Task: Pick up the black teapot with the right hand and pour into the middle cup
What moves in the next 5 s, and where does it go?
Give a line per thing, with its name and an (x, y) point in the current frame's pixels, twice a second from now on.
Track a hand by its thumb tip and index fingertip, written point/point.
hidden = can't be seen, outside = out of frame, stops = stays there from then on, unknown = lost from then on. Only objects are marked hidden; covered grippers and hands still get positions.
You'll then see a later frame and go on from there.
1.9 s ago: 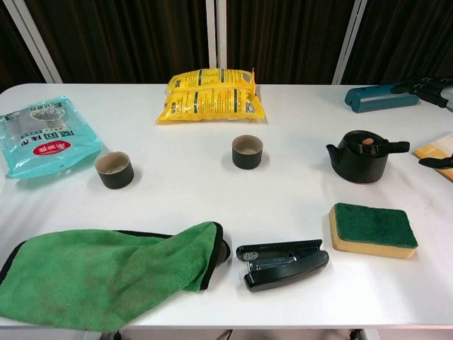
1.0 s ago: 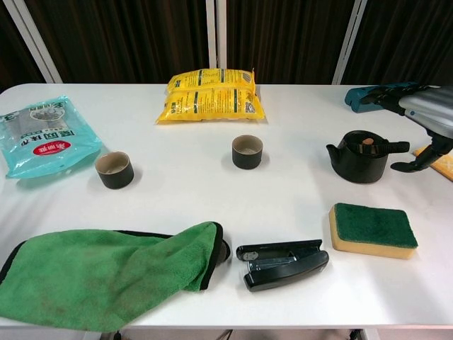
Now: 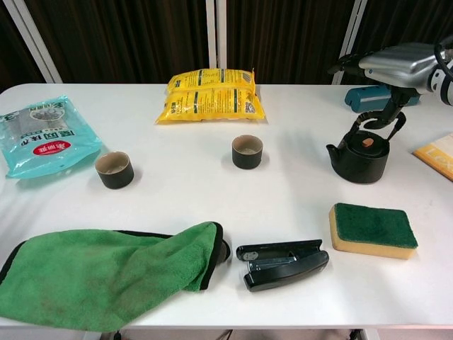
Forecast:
five-fingered robot hand: (364, 126)/(328, 72) (360, 125)/(323, 75) (383, 135)/(344, 88) (366, 132)/(351, 99) (361, 132)/(354, 112) (361, 135)/(356, 121) (359, 141)/(358, 127) (357, 144)/(359, 133) stops

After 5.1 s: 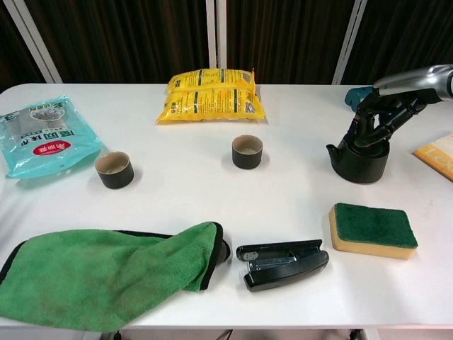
black teapot: (362, 151) (362, 152) (362, 152) (362, 152) (359, 153) (358, 151) (360, 145) (368, 146) (385, 137) (393, 129) (394, 124)
five-fingered robot hand: (355, 143)/(360, 135) (358, 146)/(365, 137) (355, 142)/(370, 133) (352, 136)/(374, 130) (352, 131)/(379, 129) (352, 127)/(382, 126) (352, 120)/(384, 119) (355, 118)/(388, 115) (360, 106)/(392, 99) (364, 97)/(396, 89) (368, 93)/(397, 86)

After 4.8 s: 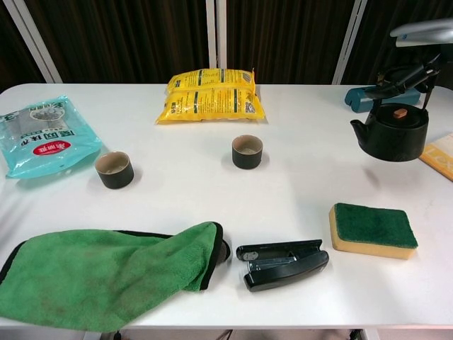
black teapot: (393, 125) (395, 122) (387, 113) (353, 102) (324, 98) (306, 103) (299, 106) (296, 109) (291, 111) (287, 110) (285, 109)
five-fingered robot hand: (365, 93)/(396, 86) (372, 94)/(399, 84) (365, 83)/(391, 75) (333, 77)/(357, 68) (305, 77)/(327, 67) (288, 86)/(308, 75) (281, 91)/(299, 79) (277, 97)/(295, 83) (272, 101)/(288, 87) (267, 102)/(283, 87) (265, 104)/(279, 89)

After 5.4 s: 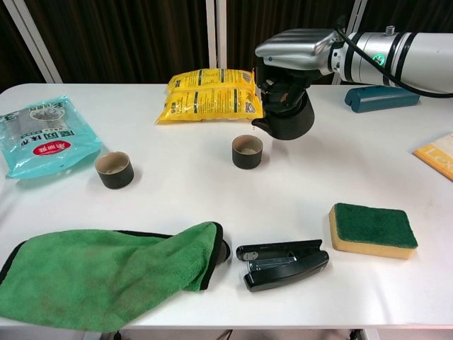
black teapot: (285, 109) (285, 110) (285, 109) (285, 108) (285, 107) (284, 106) (283, 104) (283, 103) (282, 109) (277, 105) (302, 102)
five-fingered robot hand: (263, 106)/(276, 90) (263, 110)/(274, 93) (263, 110)/(273, 93) (263, 109)/(272, 93) (263, 109)/(270, 93) (262, 109)/(269, 93) (261, 107)/(267, 91) (261, 108)/(267, 92) (259, 111)/(269, 94) (254, 102)/(269, 86) (284, 92)/(301, 78)

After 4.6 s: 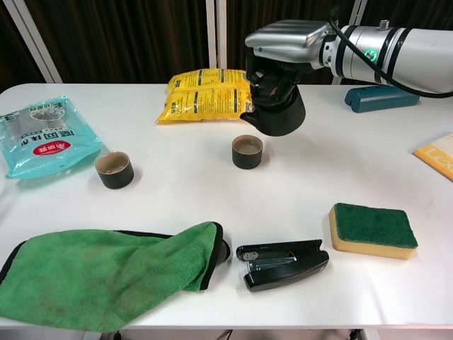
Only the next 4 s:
black teapot: (275, 103) (309, 101) (345, 107) (356, 132) (357, 149) (355, 154) stops
five-fingered robot hand: (253, 100)/(268, 84) (291, 90)/(310, 76) (331, 90)/(351, 78) (344, 117)/(365, 104) (345, 135)/(368, 122) (344, 141)/(367, 127) (343, 146)/(365, 129) (342, 147)/(361, 127) (341, 146)/(351, 125)

